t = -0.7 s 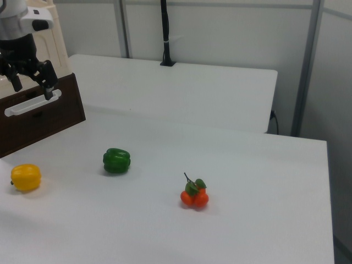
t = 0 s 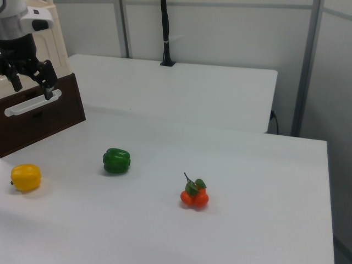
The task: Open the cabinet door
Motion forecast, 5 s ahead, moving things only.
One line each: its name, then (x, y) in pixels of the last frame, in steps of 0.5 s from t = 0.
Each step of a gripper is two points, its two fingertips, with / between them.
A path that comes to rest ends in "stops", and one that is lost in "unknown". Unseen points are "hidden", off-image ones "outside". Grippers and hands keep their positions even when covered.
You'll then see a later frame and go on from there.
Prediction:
gripper: (49, 98)/(21, 91) (51, 96)/(18, 93) (33, 90)/(0, 95) outside (0, 72)/outside outside outside outside outside outside outside

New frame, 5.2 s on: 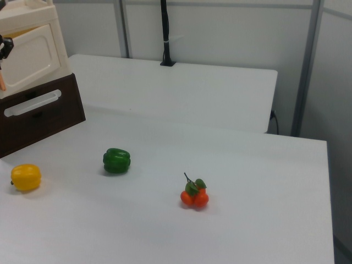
cream cabinet door with orange handle: (26, 58) (35, 60) (39, 61) (43, 61) (46, 61) (53, 60) (64, 58) (72, 56) (77, 54) (75, 55) (74, 56)
gripper: outside (27, 76)/(26, 76) (37, 75)/(33, 75) (21, 73)/(13, 73) (19, 67)/(16, 67) (43, 63)/(40, 63) (66, 59)/(64, 59) (80, 59)/(72, 60) (63, 81)/(30, 80) (52, 99)/(21, 93) (54, 98)/(27, 90)

